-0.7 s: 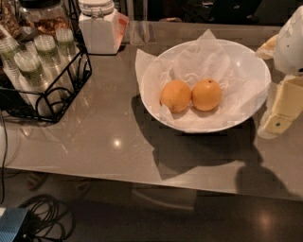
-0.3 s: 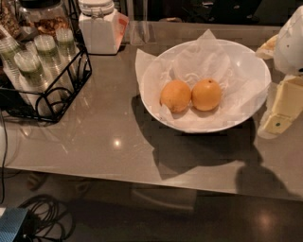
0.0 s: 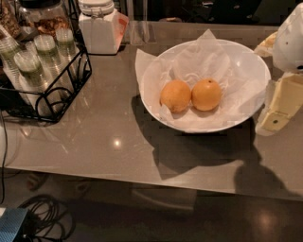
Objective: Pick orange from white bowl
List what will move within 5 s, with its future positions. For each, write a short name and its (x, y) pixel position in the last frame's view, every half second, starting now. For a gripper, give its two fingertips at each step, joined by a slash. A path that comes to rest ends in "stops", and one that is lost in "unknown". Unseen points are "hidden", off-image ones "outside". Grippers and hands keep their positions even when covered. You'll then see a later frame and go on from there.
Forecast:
robot gripper: (263, 133)/(256, 52) (238, 117)/(233, 49) (230, 112)/(227, 49) (228, 112)/(226, 52) (221, 111)/(221, 59) (215, 112)/(213, 63) (209, 113)/(206, 68) (205, 115)/(200, 73) (204, 117)/(199, 78) (202, 116)/(199, 82) (200, 115)/(199, 86)

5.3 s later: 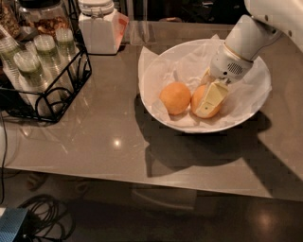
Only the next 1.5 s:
orange: (206, 101) (213, 93) (227, 83) (238, 76)
robot gripper: (200, 115)/(199, 88) (207, 106)/(204, 81) (220, 98)/(214, 70) (231, 93)/(223, 61)

